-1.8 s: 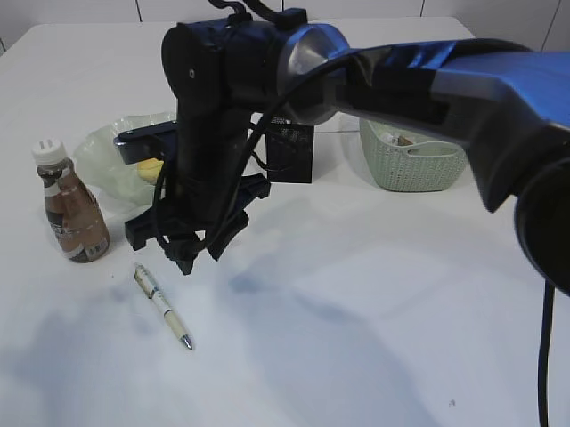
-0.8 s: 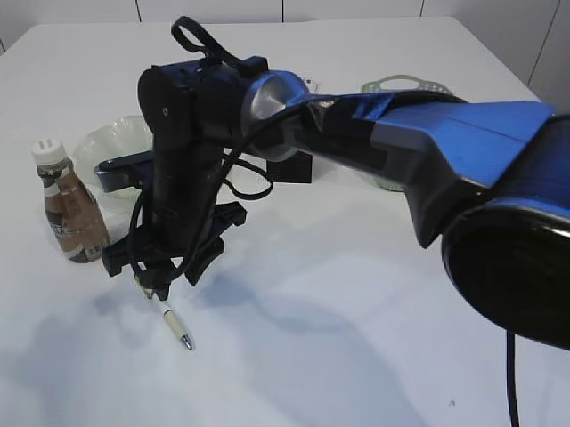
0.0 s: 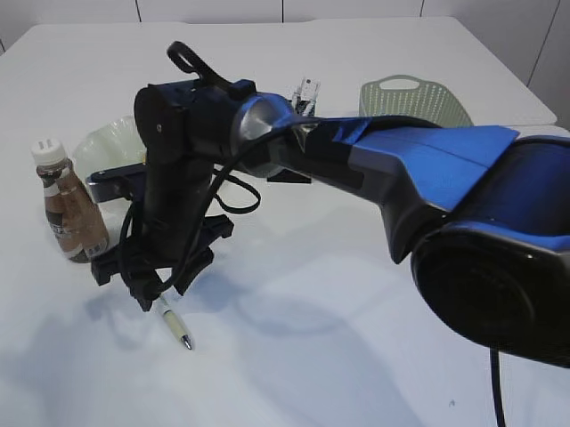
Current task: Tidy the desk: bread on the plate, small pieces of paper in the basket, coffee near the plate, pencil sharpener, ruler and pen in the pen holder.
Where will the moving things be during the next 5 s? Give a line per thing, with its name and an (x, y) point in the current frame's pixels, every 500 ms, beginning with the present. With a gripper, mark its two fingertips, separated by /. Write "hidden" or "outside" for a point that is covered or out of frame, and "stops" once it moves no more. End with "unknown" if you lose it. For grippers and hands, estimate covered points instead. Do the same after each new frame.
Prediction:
cream ballpoint pen: (163, 306) (163, 306) (163, 306) (163, 306) (163, 306) (167, 304) (175, 301) (184, 297) (186, 294) (198, 271) (195, 213)
robot's right gripper: (139, 302)/(173, 288) (139, 310)/(172, 295) (137, 307)/(169, 293) (138, 301)/(170, 287) (141, 300)/(173, 286) (143, 302)/(174, 287) (160, 307)/(189, 291) (173, 300)/(189, 291) (182, 296)/(192, 290) (188, 289)/(198, 283) (184, 224)/(194, 217)

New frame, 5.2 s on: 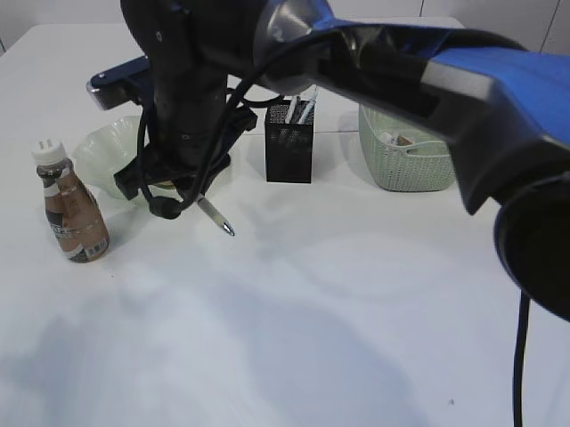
cream ballpoint pen: (193, 193) (205, 86) (236, 26) (283, 34) (313, 39) (310, 38) (294, 50) (280, 52) (275, 47) (280, 53) (280, 68)
robot's right gripper: (186, 202)/(196, 196) (192, 104)/(204, 98) (234, 6)/outside (275, 32)/(287, 25) (300, 22)/(311, 15) (281, 18)/(292, 14) (295, 29)/(305, 27) (278, 64)/(287, 63) (268, 44)/(277, 43) (280, 55)/(288, 53) (278, 73)/(287, 71)

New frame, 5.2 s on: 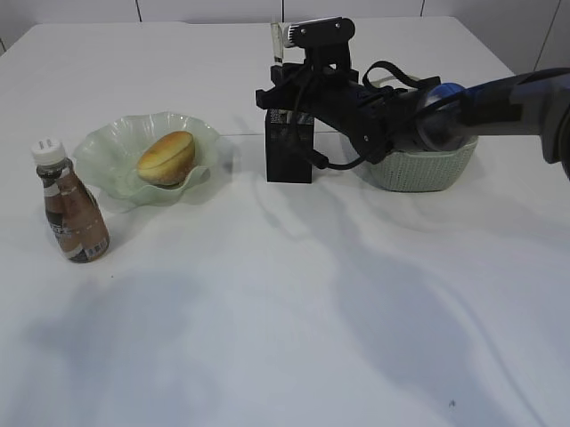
cream ballpoint pen: (281, 75) (279, 100) (275, 125) stops
robot's right gripper: (279, 75)/(287, 74) (279, 82)/(290, 80) (281, 82)/(295, 79) (291, 67)/(306, 63) (321, 0)/outside outside outside outside outside stops

